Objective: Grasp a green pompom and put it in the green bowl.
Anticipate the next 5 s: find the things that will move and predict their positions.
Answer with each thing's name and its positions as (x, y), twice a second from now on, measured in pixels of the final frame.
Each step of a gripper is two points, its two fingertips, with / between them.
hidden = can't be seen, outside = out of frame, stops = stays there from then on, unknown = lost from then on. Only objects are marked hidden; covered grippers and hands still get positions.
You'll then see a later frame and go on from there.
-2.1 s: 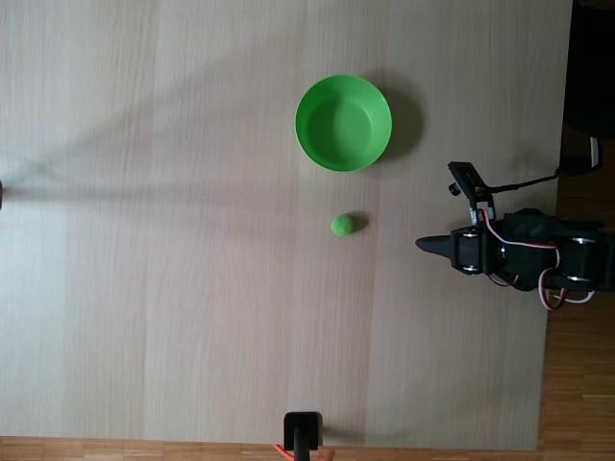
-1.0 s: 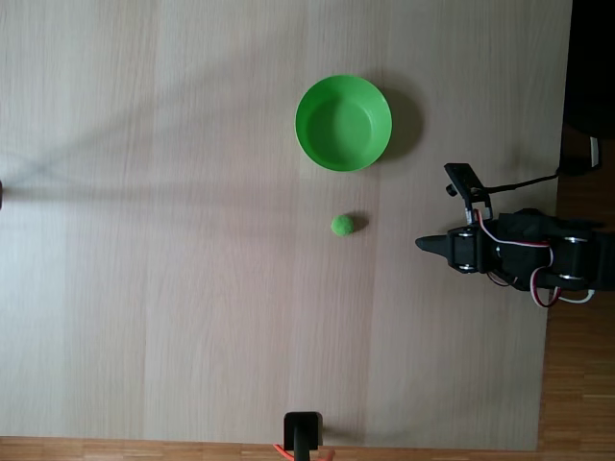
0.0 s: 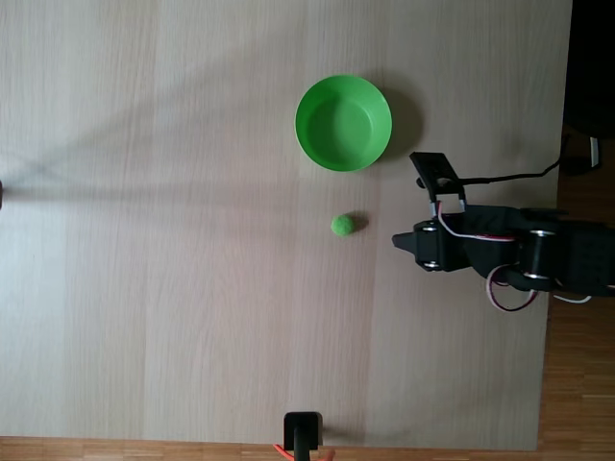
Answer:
gripper: (395, 234)/(395, 234) (368, 231)/(368, 231) (362, 216)/(345, 216) (361, 215)/(342, 216) (354, 213)/(335, 215) (351, 224)/(332, 227) (355, 225)/(325, 229) (355, 218)/(328, 220) (353, 217)/(327, 220) (357, 218)/(331, 221) (359, 219)/(333, 221)

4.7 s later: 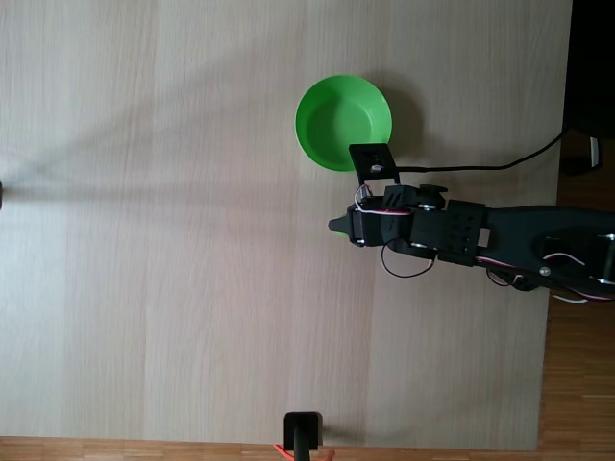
green pompom: (344, 226) (346, 226) (349, 225) (351, 225) (355, 226) (355, 226) (356, 205) (359, 169) (356, 142) (340, 129) (336, 106)
gripper: (357, 218)/(331, 221) (359, 219)/(333, 221) (359, 218)/(334, 220) (359, 218)/(341, 220) (359, 218)/(350, 219) (357, 217)/(352, 218) (350, 202)/(347, 202) (355, 137)/(352, 137) (361, 124)/(355, 122) (361, 123)/(342, 117) (361, 178)/(343, 178)

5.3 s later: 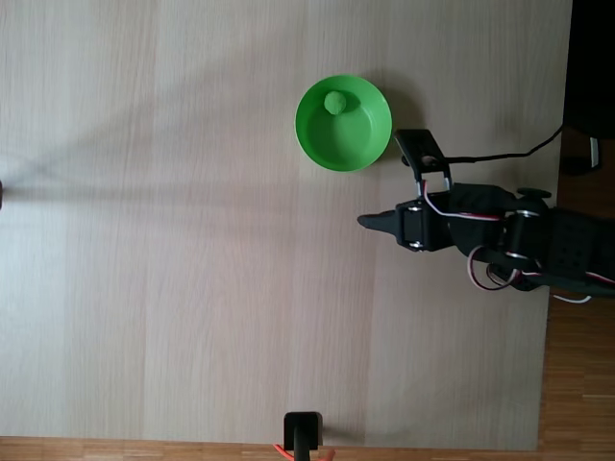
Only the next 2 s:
gripper: (376, 210)/(359, 213) (395, 234)/(394, 234) (401, 236)/(401, 236) (404, 238)/(404, 238) (411, 239)/(411, 239)

